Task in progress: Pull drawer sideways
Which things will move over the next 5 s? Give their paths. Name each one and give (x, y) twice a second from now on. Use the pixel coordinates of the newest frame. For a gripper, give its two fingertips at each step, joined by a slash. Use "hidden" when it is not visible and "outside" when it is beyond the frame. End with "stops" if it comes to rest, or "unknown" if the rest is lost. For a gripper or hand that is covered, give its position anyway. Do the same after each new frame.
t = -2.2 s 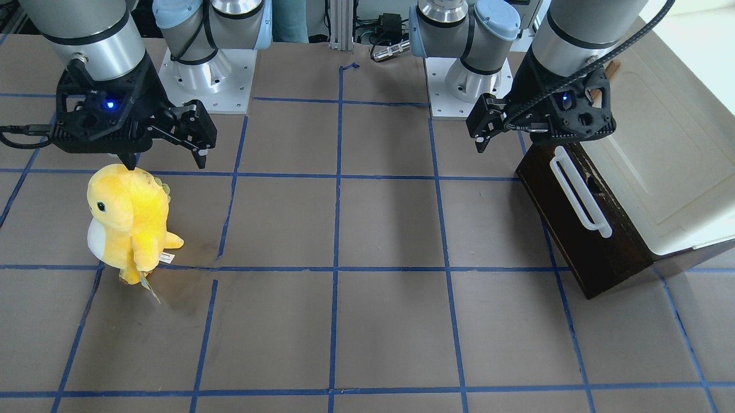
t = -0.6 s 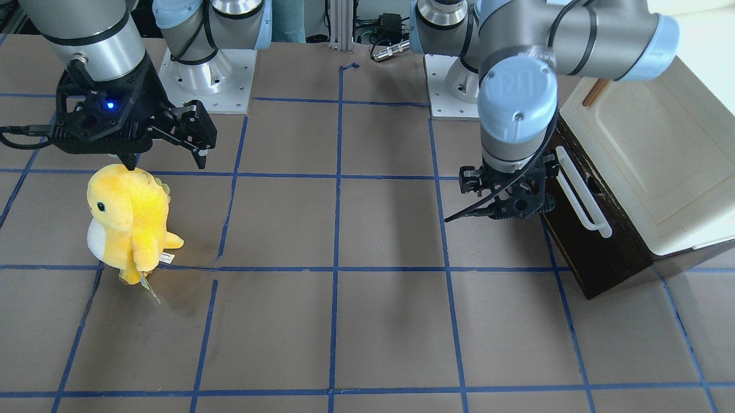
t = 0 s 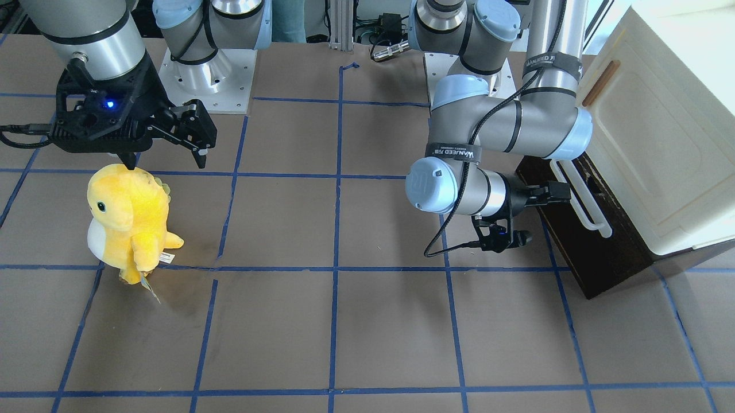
robot's left gripper: (563, 198)/(520, 206) (572, 207)/(535, 212) (581, 205)/(544, 210) (583, 194)/(548, 200) (582, 192)/(554, 196) (576, 192)/(565, 194) (576, 192)/(566, 193) (576, 194)/(565, 195) (573, 195)/(563, 196) (568, 196)/(558, 197) (563, 198)/(553, 198)

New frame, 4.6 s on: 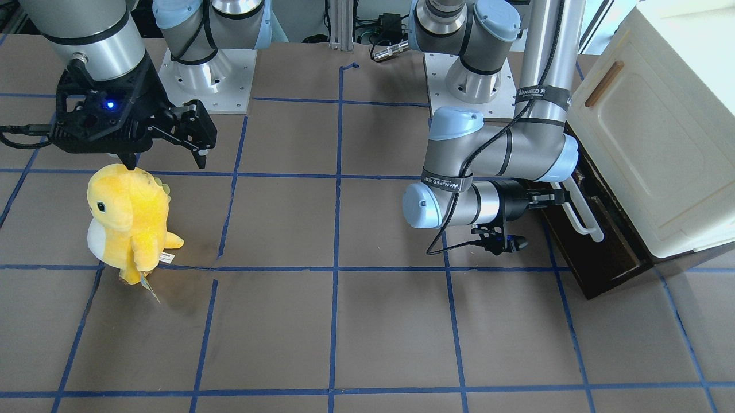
dark wooden drawer with white handle: (611, 200) (604, 201) (598, 201) (593, 202) (588, 202) (584, 203) (580, 203) stops
robot's left gripper: (567, 197)/(557, 198) (561, 198)/(552, 199) (556, 199)/(546, 200) (549, 200)/(540, 200) (540, 200)/(532, 200) (536, 200)/(527, 200) (537, 200)/(524, 200) (539, 196)/(504, 200) (532, 194)/(492, 197) (533, 191)/(489, 195) (515, 173)/(464, 177)

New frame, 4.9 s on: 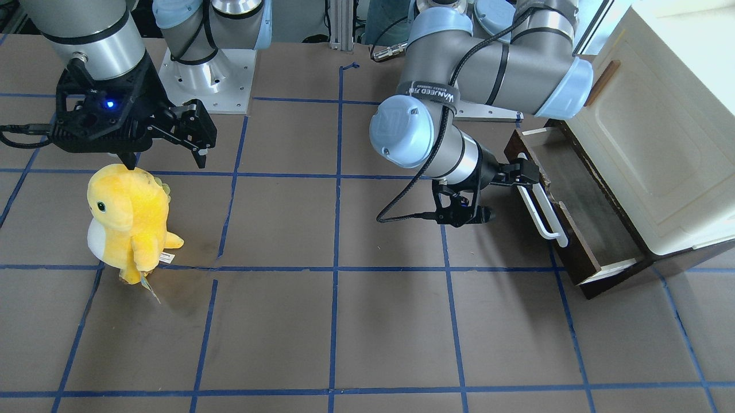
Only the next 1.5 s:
robot's left gripper: (519, 177)/(469, 181) (493, 151)/(440, 153) (481, 129)/(428, 128) (496, 141)/(442, 140)

